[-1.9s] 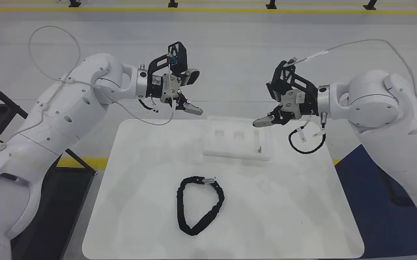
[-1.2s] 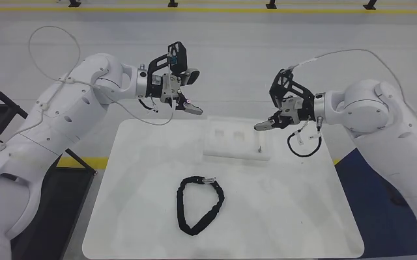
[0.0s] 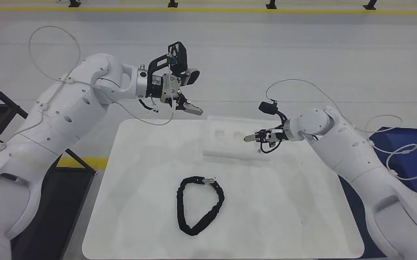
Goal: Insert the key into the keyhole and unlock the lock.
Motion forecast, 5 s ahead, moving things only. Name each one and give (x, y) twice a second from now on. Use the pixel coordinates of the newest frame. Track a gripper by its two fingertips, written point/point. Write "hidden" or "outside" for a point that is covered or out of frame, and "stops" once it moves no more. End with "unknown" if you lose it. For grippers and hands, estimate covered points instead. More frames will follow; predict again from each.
small metal key: (259, 149) (259, 149) (259, 149) hidden hidden hidden hidden (251, 122) (264, 115) (269, 116) (269, 116)
robot's left gripper: (198, 75)/(202, 115) (198, 75)/(202, 115) (198, 75)/(202, 115) (198, 75)/(202, 115) (198, 75)/(202, 115) (198, 75)/(202, 115) (198, 75)/(202, 115) (198, 75)/(202, 115) (198, 75)/(202, 115) (198, 75)/(202, 115) (196, 89)/(201, 127)
robot's right gripper: (244, 139)/(266, 141) (243, 141)/(268, 142) (244, 148)/(272, 147) (250, 150)/(266, 148) (255, 150)/(261, 150) (258, 148)/(259, 148) (254, 134)/(254, 134) (247, 124)/(248, 124) (268, 112)/(268, 112) (271, 116)/(271, 116) (271, 116)/(271, 116)

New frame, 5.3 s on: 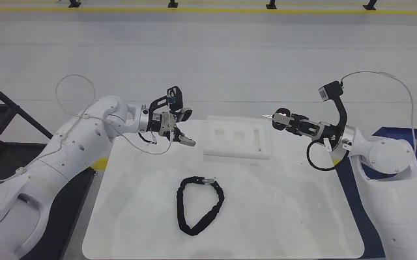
small metal key: (269, 116) (269, 116) (269, 116) (269, 116) (269, 116) (269, 116) (269, 116) (269, 116) (259, 132) (246, 151) (246, 149)
black chain lock: (200, 205) (200, 205) (200, 205) (200, 205) (200, 205) (200, 205) (200, 205) (199, 202) (206, 187) (214, 169) (213, 169)
robot's left gripper: (191, 113)/(195, 146) (198, 146)/(198, 180) (197, 155)/(194, 189) (198, 157)/(195, 191) (203, 164)/(200, 199) (207, 168)/(202, 201) (209, 179)/(208, 186) (211, 174)/(210, 178) (216, 162)/(216, 167) (223, 152)/(222, 158) (221, 153)/(220, 159)
robot's right gripper: (271, 116)/(271, 116) (271, 116)/(271, 116) (271, 116)/(271, 116) (271, 116)/(271, 116) (271, 116)/(271, 116) (271, 116)/(271, 116) (271, 116)/(271, 116) (271, 116)/(271, 116) (257, 139)/(257, 139) (246, 150)/(247, 150) (246, 149)/(247, 150)

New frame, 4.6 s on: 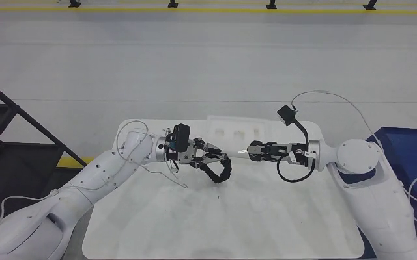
small metal key: (246, 151) (246, 148) (243, 149) (236, 156) (234, 161) (232, 166) (234, 164) (236, 155) (237, 151) stops
black chain lock: (214, 166) (212, 170) (212, 169) (213, 167) (220, 172) (228, 179) (225, 177) (223, 171) stops
robot's left gripper: (222, 152)/(222, 158) (221, 152)/(221, 159) (217, 147)/(218, 153) (218, 151)/(219, 157) (225, 154)/(226, 160) (231, 162)/(232, 169) (230, 160)/(231, 167) (228, 148)/(229, 154) stops
robot's right gripper: (246, 149)/(246, 150) (247, 147)/(247, 148) (243, 148)/(244, 148) (236, 155)/(236, 155) (237, 166)/(238, 166) (232, 168)/(233, 169) (231, 166)/(231, 166) (235, 153)/(236, 153) (236, 151)/(237, 151) (237, 147)/(238, 147) (236, 147)/(237, 147)

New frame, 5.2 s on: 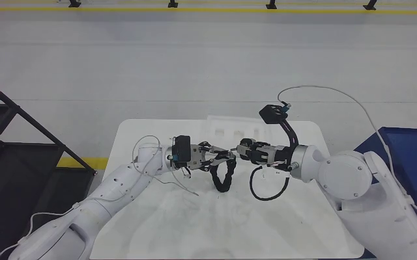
robot's right gripper: (236, 148)/(237, 148) (237, 151)/(238, 151) (236, 150)/(237, 150) (236, 150)/(236, 150) (234, 152)/(235, 152) (234, 151)/(235, 151) (234, 151)/(234, 151) (233, 152)/(233, 152) (232, 153)/(233, 153) (222, 164)/(245, 148) (230, 180)/(247, 147)

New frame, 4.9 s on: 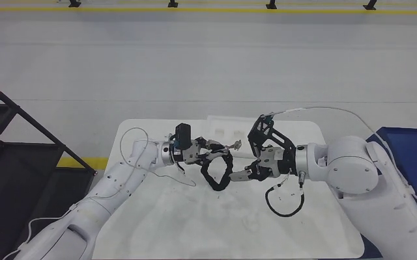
small metal key: (235, 146) (236, 144) hidden (238, 150) (239, 152) (239, 156) (239, 159) (239, 159) (239, 159) (238, 170) (230, 209)
black chain lock: (217, 168) (217, 167) (218, 169) (218, 169) (219, 170) (219, 171) (220, 171) (221, 173) (226, 181) (227, 187) (222, 194)
robot's left gripper: (224, 146)/(224, 152) (225, 144)/(225, 149) (228, 148)/(229, 154) (228, 149)/(228, 155) (229, 151)/(230, 157) (230, 153)/(230, 158) (230, 153)/(230, 159) (230, 154)/(230, 159) (230, 155)/(230, 160) (228, 167)/(228, 172) (223, 143)/(224, 175)
robot's right gripper: (230, 180)/(247, 146) (235, 186)/(249, 144) (228, 190)/(237, 143) (237, 184)/(243, 135) (239, 169)/(241, 141) (239, 157)/(239, 153) (238, 163)/(239, 156) (235, 162)/(235, 161) (239, 161)/(239, 161) (242, 171)/(260, 145) (245, 170)/(259, 138)

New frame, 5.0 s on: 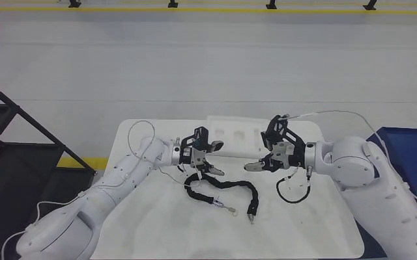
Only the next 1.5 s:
robot's left gripper: (223, 143)/(224, 175) (210, 98)/(215, 134) (196, 77)/(203, 112) (194, 77)/(202, 112)
robot's right gripper: (245, 170)/(259, 138) (254, 139)/(262, 105) (267, 117)/(275, 81) (267, 117)/(275, 82)

